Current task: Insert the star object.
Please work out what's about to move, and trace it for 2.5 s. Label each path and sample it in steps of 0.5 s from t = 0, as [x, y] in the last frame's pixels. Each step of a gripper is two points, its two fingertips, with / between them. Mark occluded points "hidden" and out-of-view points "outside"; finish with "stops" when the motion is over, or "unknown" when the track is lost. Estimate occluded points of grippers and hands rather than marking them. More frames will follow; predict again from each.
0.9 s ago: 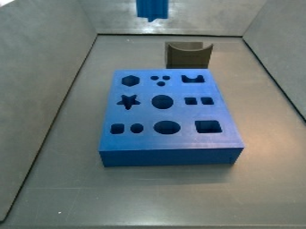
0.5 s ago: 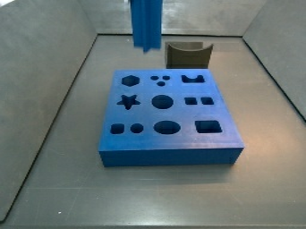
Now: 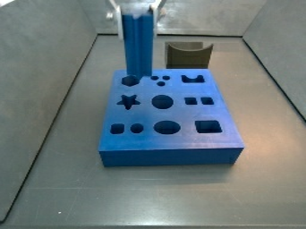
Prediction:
blue star-shaped peg: [138, 46] [137, 61] [128, 74] [126, 80] [127, 84] [129, 88]
gripper: [149, 35]/[125, 37] [146, 53]/[124, 55] [137, 69]/[116, 68] [135, 73]/[113, 73] [136, 71]/[115, 74] [137, 83]/[118, 86]

